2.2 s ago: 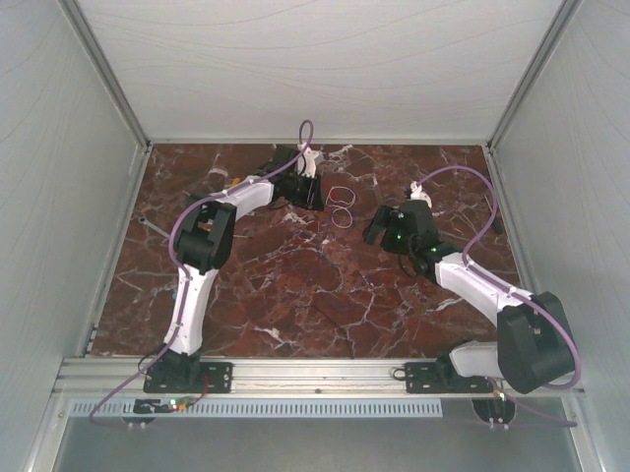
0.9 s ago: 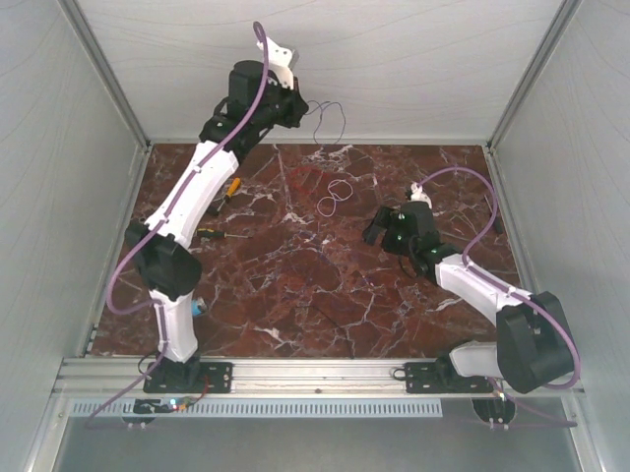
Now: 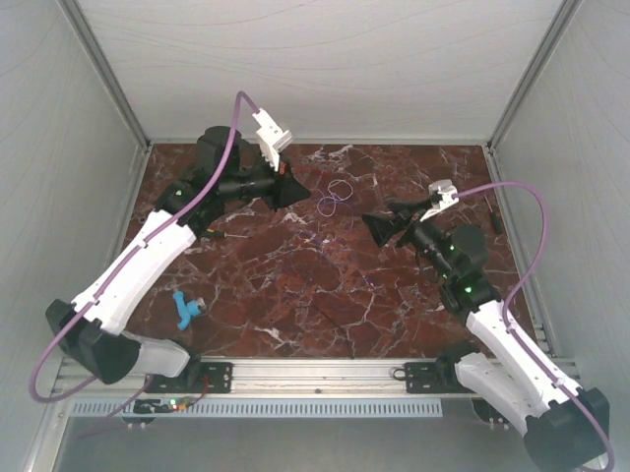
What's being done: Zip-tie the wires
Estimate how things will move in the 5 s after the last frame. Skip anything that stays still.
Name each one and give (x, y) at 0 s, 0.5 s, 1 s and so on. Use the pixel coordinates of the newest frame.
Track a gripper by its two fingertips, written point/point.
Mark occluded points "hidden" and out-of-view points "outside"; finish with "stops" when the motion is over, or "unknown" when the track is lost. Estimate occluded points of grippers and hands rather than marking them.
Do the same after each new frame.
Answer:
purple wire: (333, 205) (322, 216) (318, 217) (319, 213) (322, 210) (330, 225) (327, 244) (326, 254) (326, 257) stops
robot's left gripper: (310, 192)/(310, 193) (307, 208)/(308, 209) (305, 207)/(306, 208) (305, 205)/(305, 206) (292, 202)/(293, 203) (282, 212)/(283, 212) (281, 235)/(281, 235) (283, 244)/(283, 244) (281, 244)/(282, 244) (286, 244)/(287, 245) (286, 247)/(291, 250)
robot's right gripper: (363, 215)/(387, 203) (327, 230)/(346, 210) (333, 220)/(350, 208) (337, 209)/(340, 208) (363, 199)/(365, 199) (396, 216)/(399, 216) (388, 233)/(390, 233) (372, 248)/(374, 248) stops

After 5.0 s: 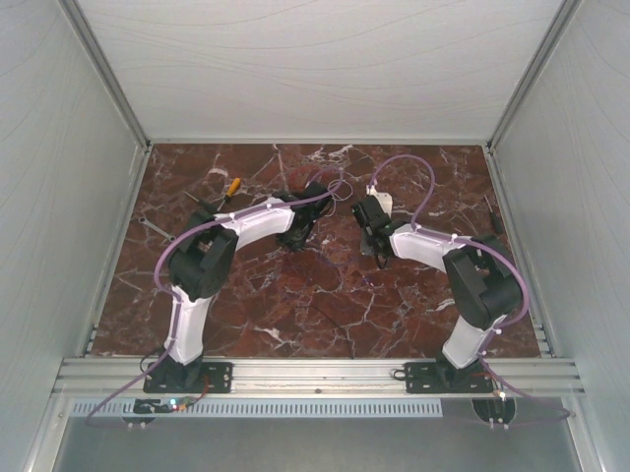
red wire: (306, 180) (306, 180) (306, 180) (306, 180) (306, 180) (306, 180) (306, 180) (306, 178) (303, 166) (294, 145) (288, 149)
robot's left gripper: (286, 247)/(291, 250) (280, 240)/(298, 249) (266, 225)/(297, 239) (220, 196)/(259, 202) (210, 188)/(250, 190) (215, 189)/(254, 191) (218, 190)/(257, 193) (218, 190)/(257, 194) (220, 191)/(259, 194) (221, 192)/(260, 195) (215, 186)/(251, 188)
robot's right gripper: (370, 248)/(372, 248) (367, 246)/(376, 247) (367, 235)/(382, 237) (357, 212)/(380, 214) (324, 174)/(347, 174) (320, 164)/(341, 166) (324, 168)/(336, 171) (329, 169)/(330, 170) (325, 151)/(327, 151) (308, 99)/(310, 99) (312, 89)/(314, 89)

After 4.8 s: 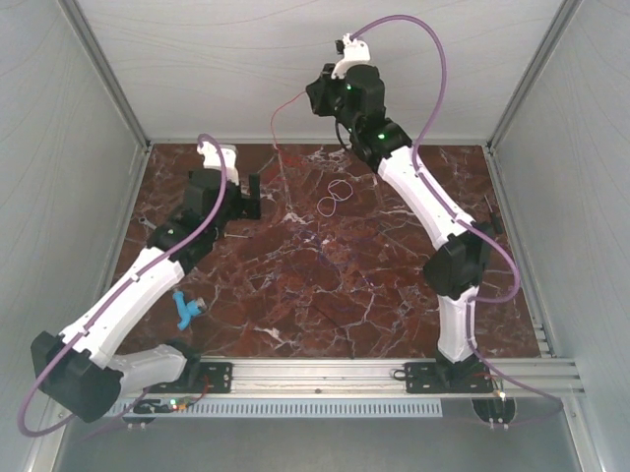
red wire: (286, 144) (292, 158) (296, 171) (295, 179) (295, 185) (301, 190) (311, 203) (321, 226) (332, 250) stops
robot's left gripper: (218, 191)/(256, 194) (231, 184)/(264, 188) (249, 179)/(274, 177) (270, 210)/(288, 208) (284, 219)/(284, 220) (264, 219)/(265, 219) (249, 216)/(250, 216) (276, 230)/(277, 230) (281, 238)/(281, 238) (278, 243)/(279, 244) (274, 247)/(280, 250)
robot's right gripper: (307, 88)/(310, 88) (321, 84)/(323, 84) (318, 103)/(320, 101) (314, 113)/(316, 111) (319, 113)/(320, 110) (362, 108)/(364, 107) (411, 162)/(413, 162) (397, 227)/(399, 228) (398, 240)/(400, 241) (396, 247)/(398, 247) (391, 249)/(397, 251)

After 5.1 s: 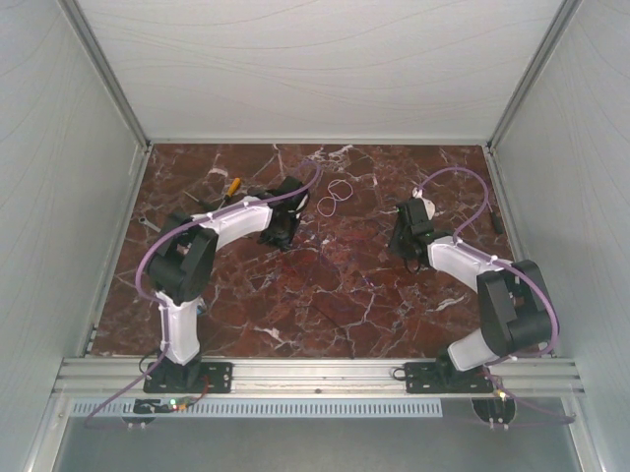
red wire: (330, 253) (323, 250) (307, 251) stops
robot's left gripper: (272, 246)/(282, 250) (263, 239)/(291, 249) (253, 228)/(285, 239) (248, 223)/(280, 233) stops
robot's right gripper: (391, 249)/(398, 251) (392, 244)/(401, 247) (364, 233)/(377, 235) (323, 219)/(339, 219) (308, 216)/(323, 217) (316, 219)/(318, 219) (326, 201)/(328, 201) (357, 198)/(359, 198) (362, 228)/(365, 227) (335, 213)/(349, 213) (329, 203)/(340, 204)

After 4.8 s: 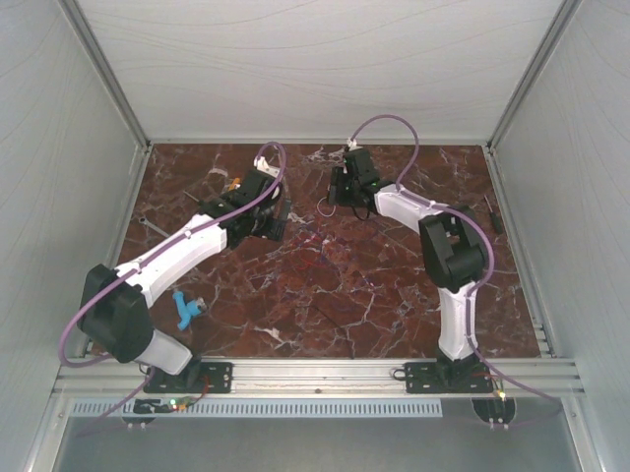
white wire: (335, 197) (335, 197) (329, 163) (326, 147) (326, 166) (323, 181) (318, 172) (333, 195) (338, 216) (335, 235) (333, 254)
robot's left gripper: (245, 221)/(277, 230) (246, 221)/(278, 230) (242, 208)/(276, 217) (252, 202)/(285, 217) (275, 200)/(296, 212) (291, 204)/(303, 193) (307, 210)/(308, 209) (291, 222)/(292, 222) (261, 240)/(261, 240) (260, 251)/(261, 251) (271, 251)/(272, 251)
robot's right gripper: (329, 200)/(342, 201) (332, 205)/(334, 206) (331, 175)/(333, 175) (330, 127)/(332, 126) (338, 145)/(339, 144) (329, 157)/(330, 156) (330, 157)/(331, 155) (364, 180)/(366, 179) (402, 229)/(404, 230) (397, 254)/(399, 255) (387, 261)/(389, 261)

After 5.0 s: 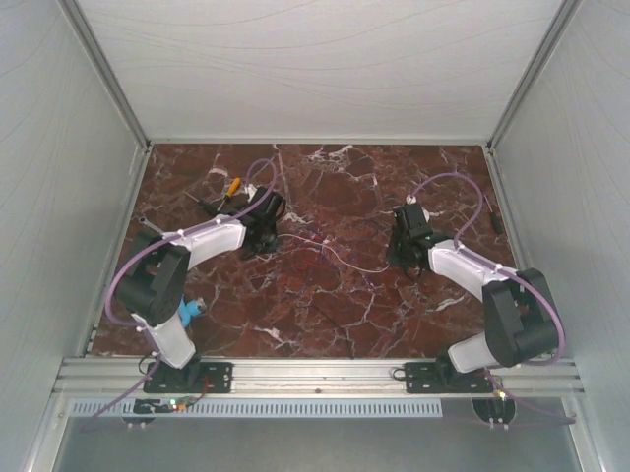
black zip tie: (337, 326) (337, 326) (337, 326) (337, 326) (337, 326) (337, 326) (337, 326) (337, 326) (342, 320) (350, 313) (345, 313)
robot's left gripper: (271, 251)/(272, 251) (274, 255)/(277, 255) (266, 258)/(285, 258) (257, 252)/(290, 252) (229, 213)/(267, 213) (188, 215)/(229, 213) (189, 211)/(229, 210) (190, 212)/(230, 211) (191, 212)/(232, 212) (205, 211)/(244, 215) (270, 230)/(289, 264)
robot's right gripper: (387, 261)/(389, 261) (383, 261)/(389, 263) (381, 253)/(392, 256) (386, 243)/(400, 246) (347, 253)/(366, 247) (315, 303)/(328, 291) (322, 314)/(330, 306) (323, 311)/(324, 309) (322, 313)/(324, 312) (337, 301)/(338, 300) (334, 281)/(335, 279)

